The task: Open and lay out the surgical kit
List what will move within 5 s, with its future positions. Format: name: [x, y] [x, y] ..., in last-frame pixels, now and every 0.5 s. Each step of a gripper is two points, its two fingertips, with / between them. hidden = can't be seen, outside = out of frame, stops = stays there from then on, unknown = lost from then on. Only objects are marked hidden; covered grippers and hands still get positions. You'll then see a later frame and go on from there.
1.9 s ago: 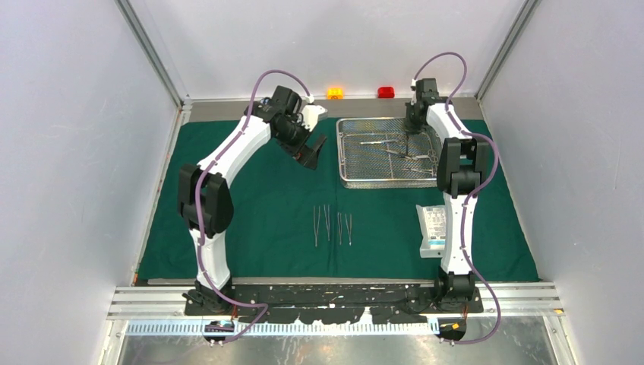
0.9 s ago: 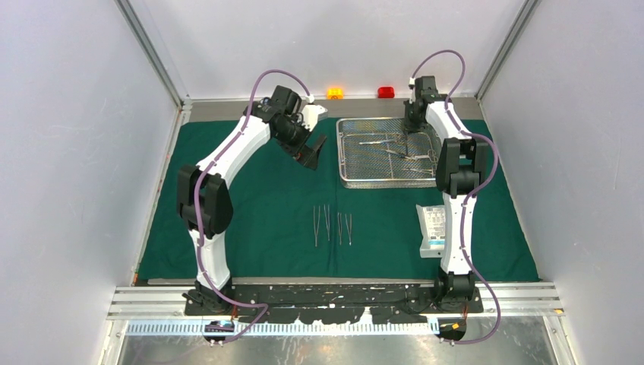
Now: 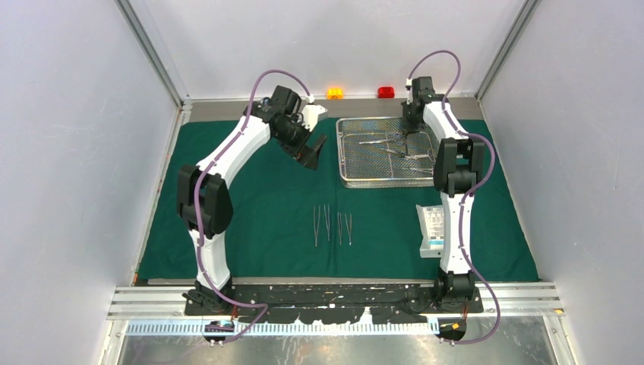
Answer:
slim steel scalpel handle: [406, 145] [406, 145] [408, 142] [409, 135] [409, 135] [404, 170] [398, 216] [397, 223] stops
robot's left gripper: [299, 153]/[316, 167] [299, 154]/[316, 168] [299, 153]/[316, 167] [299, 153]/[317, 167] [311, 140]/[330, 150] [309, 133]/[330, 142] [300, 139]/[323, 148] [292, 145]/[316, 154] [284, 136]/[309, 146] stops
robot's right gripper: [403, 132]/[405, 132] [406, 132]/[406, 132] [406, 127]/[406, 127] [409, 113]/[409, 113] [410, 111]/[410, 111] [403, 153]/[403, 153] [398, 198]/[398, 198] [395, 203]/[395, 203] [396, 208]/[396, 208] stops

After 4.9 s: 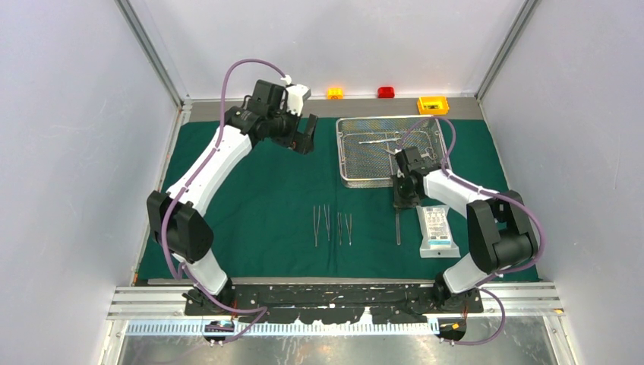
robot's left gripper: [287, 137]/[312, 147] [288, 137]/[312, 147] [288, 138]/[312, 148] [288, 140]/[312, 150] [287, 139]/[312, 149] [285, 136]/[310, 148] [286, 141]/[308, 156] [295, 143]/[313, 160] [303, 150]/[319, 165] stops
robot's right gripper: [397, 209]/[397, 209] [394, 208]/[394, 208] [394, 209]/[394, 209] [393, 210]/[397, 210] [390, 197]/[400, 197] [396, 140]/[410, 138] [395, 133]/[407, 131] [389, 145]/[399, 140] [392, 153]/[400, 149] [393, 155]/[398, 152] [397, 155]/[398, 154]

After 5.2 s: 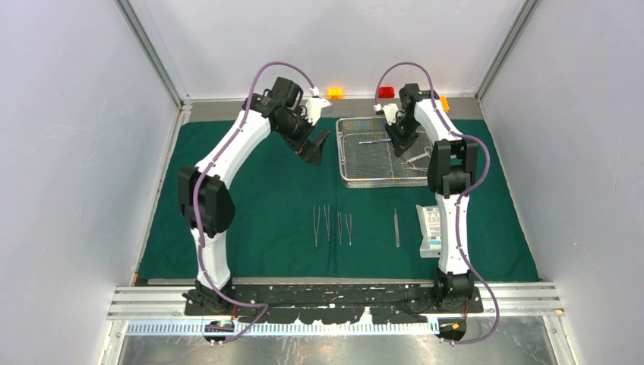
flat steel scalpel handle: [404, 158] [404, 141] [388, 138] hidden hidden hidden hidden hidden [358, 153] [377, 193] [383, 214]
robot's left gripper: [303, 147]/[320, 162] [313, 130]/[334, 136] [334, 114]/[353, 108] [344, 131]/[357, 119] [351, 135]/[356, 128] [354, 135]/[355, 132] [353, 135]/[353, 135] [354, 132]/[354, 132] [356, 136]/[356, 136] [385, 178]/[385, 178] [393, 200]/[393, 200]
robot's right gripper: [397, 155]/[397, 155] [395, 135]/[395, 135] [377, 128]/[377, 128] [363, 139]/[364, 139] [357, 141]/[357, 141] [357, 143]/[357, 142] [355, 143]/[355, 143] [347, 151]/[357, 141] [361, 145]/[375, 134] [393, 149]/[408, 144] [410, 159]/[425, 156]

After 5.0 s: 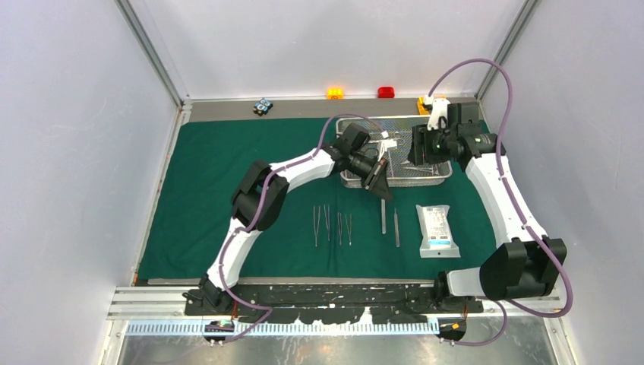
flat steel scalpel handle: [383, 214] [384, 226] [388, 224] [388, 224] [388, 227] stops
robot's left gripper: [393, 200]/[393, 200] [395, 213]/[395, 213] [398, 210]/[398, 210] [398, 210]/[398, 210] [397, 214]/[397, 214] [395, 215]/[396, 216] [396, 209]/[398, 211] [395, 205]/[398, 208] [386, 202]/[391, 209] [352, 165]/[363, 182] [307, 160]/[322, 175]
robot's right gripper: [409, 159]/[425, 156] [417, 165]/[432, 164] [418, 165]/[433, 164] [418, 165]/[433, 164] [417, 165]/[432, 165] [417, 166]/[432, 165] [417, 168]/[431, 167] [416, 168]/[430, 168] [415, 168]/[430, 168] [412, 153]/[429, 152] [394, 141]/[409, 137]

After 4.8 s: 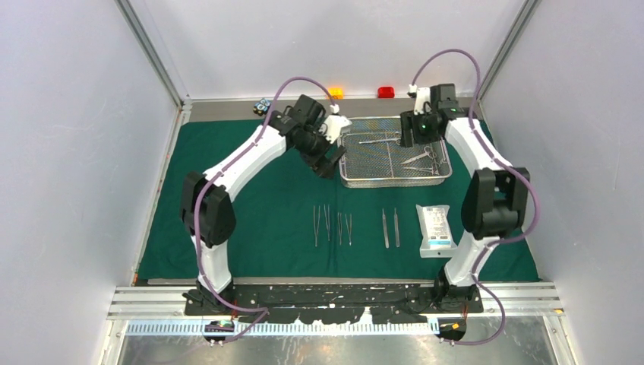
robot's left gripper: [319, 162]/[333, 177] [306, 159]/[320, 174] stops
robot's right gripper: [402, 145]/[418, 141] [400, 149]/[415, 144] [410, 165]/[423, 158] [416, 169]/[424, 163] [413, 169]/[414, 168] [405, 164]/[407, 163] [409, 160]/[418, 153] [409, 155]/[418, 148] [410, 155]/[414, 151] [403, 152]/[405, 151] [390, 147]/[396, 143]

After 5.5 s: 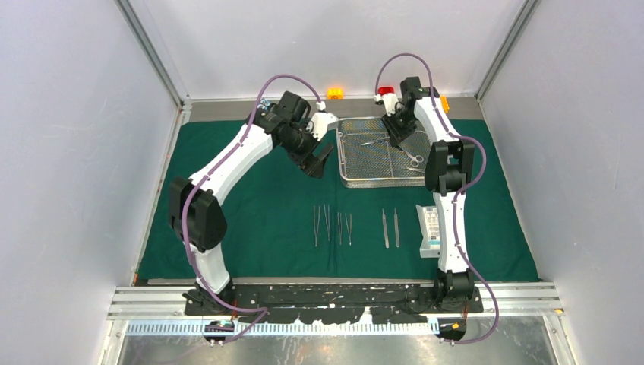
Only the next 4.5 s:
steel surgical scissors: [409, 154] [407, 153] [406, 152] [405, 152] [401, 152] [397, 150] [388, 152] stops
robot's left gripper: [307, 161]/[322, 176] [307, 161]/[322, 176] [307, 161]/[322, 176] [307, 161]/[321, 176] [304, 157]/[319, 173] [302, 154]/[319, 169] [314, 146]/[332, 159] [321, 146]/[339, 157] [305, 148]/[324, 158] [303, 149]/[322, 159]
robot's right gripper: [391, 145]/[395, 142] [390, 143]/[393, 141] [389, 142]/[394, 139] [389, 141]/[390, 141] [385, 139]/[386, 138] [385, 133]/[386, 132] [385, 126]/[385, 126] [375, 130]/[381, 127] [359, 148]/[366, 143] [363, 147]/[368, 142]

